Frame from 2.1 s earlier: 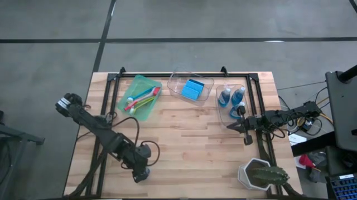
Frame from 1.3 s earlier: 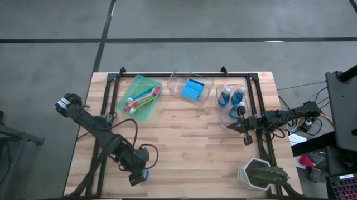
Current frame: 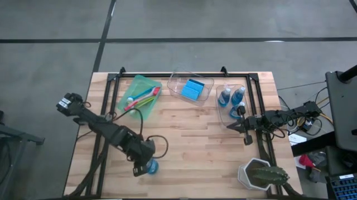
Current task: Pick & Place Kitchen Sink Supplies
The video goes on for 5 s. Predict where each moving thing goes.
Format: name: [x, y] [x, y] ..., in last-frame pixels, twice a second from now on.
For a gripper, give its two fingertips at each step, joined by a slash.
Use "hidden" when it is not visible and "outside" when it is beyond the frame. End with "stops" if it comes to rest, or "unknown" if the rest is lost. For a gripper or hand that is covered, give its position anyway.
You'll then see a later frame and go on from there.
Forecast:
blue soap bottle with white cap: [151, 166] [165, 152] [173, 141] [184, 137] [197, 138] [199, 138] [197, 139] [196, 141] [197, 140] [203, 135] [209, 130]
robot's left gripper: [146, 160]/[146, 165] [159, 145]/[158, 150] [170, 131]/[169, 136] [184, 131]/[182, 137] [196, 131]/[194, 136] [198, 131]/[195, 137] [197, 131]/[195, 137] [197, 132]/[194, 137] [197, 131]/[194, 137] [196, 125]/[193, 134] [190, 119]/[186, 129]
robot's right gripper: [227, 127]/[227, 127] [227, 127]/[227, 127] [228, 125]/[228, 125] [228, 127]/[227, 125] [225, 131]/[223, 124] [212, 135]/[211, 126] [202, 139]/[199, 131] [197, 144]/[193, 136] [193, 144]/[190, 137] [195, 143]/[193, 137] [199, 134]/[198, 129]

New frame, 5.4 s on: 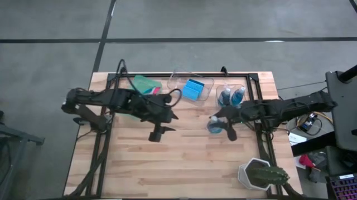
blue soap bottle with white cap: [215, 125] [221, 116] [226, 108] [228, 109] [227, 110] [227, 111] stops
robot's left gripper: [176, 116]/[174, 127] [159, 114]/[157, 124] [151, 114]/[149, 124] [149, 115]/[148, 124] [146, 118]/[145, 127] stops
robot's right gripper: [209, 125]/[209, 119] [219, 108]/[220, 103] [224, 104]/[226, 99] [225, 105]/[227, 101] [225, 105]/[228, 101] [224, 107]/[227, 103] [224, 108]/[227, 105] [224, 110]/[227, 105] [222, 110]/[227, 104] [222, 109]/[226, 101] [222, 120]/[222, 119]

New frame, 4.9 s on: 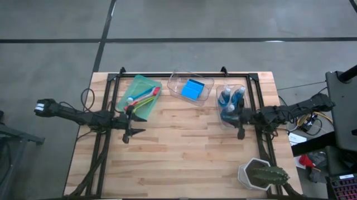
robot's right gripper: [221, 118]/[221, 114] [229, 123]/[229, 123] [230, 124]/[230, 124] [229, 126]/[229, 126] stops

